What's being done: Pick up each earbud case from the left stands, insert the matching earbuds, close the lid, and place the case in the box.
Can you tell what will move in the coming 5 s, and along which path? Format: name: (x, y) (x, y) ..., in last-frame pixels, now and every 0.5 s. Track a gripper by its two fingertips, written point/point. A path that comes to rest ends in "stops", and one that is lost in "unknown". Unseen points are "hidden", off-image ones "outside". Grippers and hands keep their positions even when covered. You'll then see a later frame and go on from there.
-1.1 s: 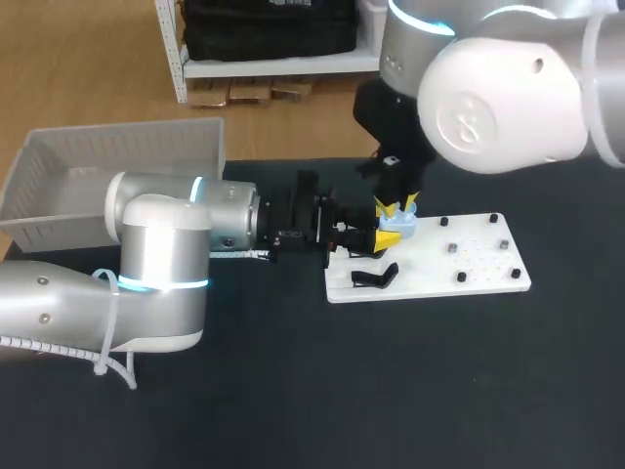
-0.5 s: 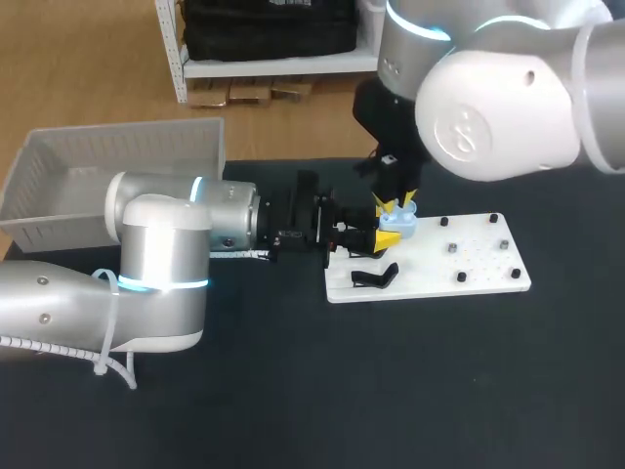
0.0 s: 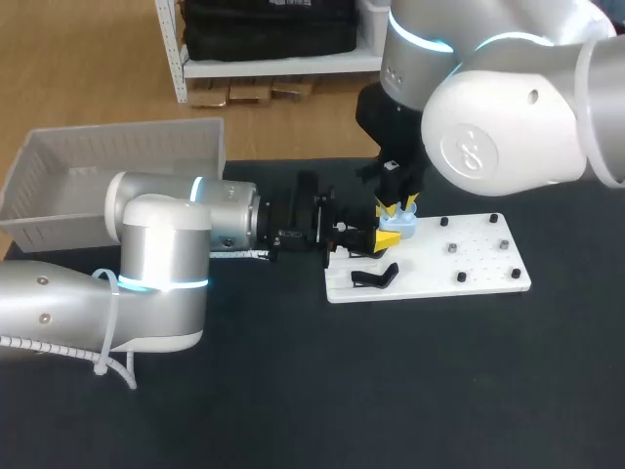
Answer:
robot's right gripper: (392, 213)/(401, 209) (393, 217)/(402, 212) (394, 219)/(403, 215) (393, 218)/(402, 213) (391, 217)/(400, 213) (390, 217)/(399, 212) (389, 218)/(398, 213) (379, 221)/(402, 210) (374, 193)/(427, 178) (397, 185)/(453, 176) (401, 204)/(456, 193)

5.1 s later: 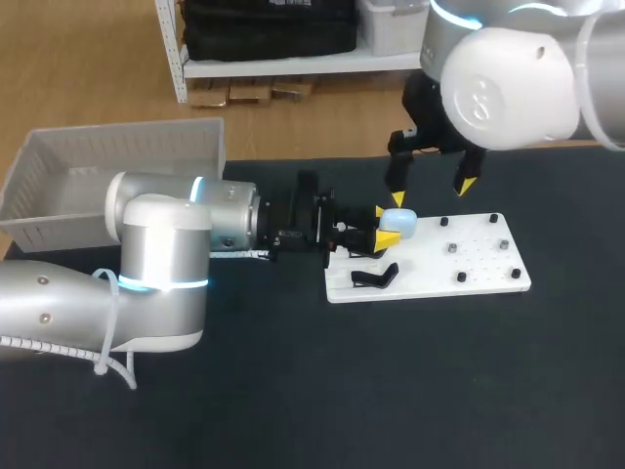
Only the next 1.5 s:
light blue earbud case: (398, 224) (382, 217) (286, 192) (190, 167)
robot's left gripper: (398, 223)/(399, 235) (383, 217)/(384, 228) (299, 185)/(302, 195) (179, 169)/(185, 177)
robot's right gripper: (402, 204)/(457, 193) (417, 163)/(474, 163) (438, 159)/(495, 163) (439, 159)/(495, 164)

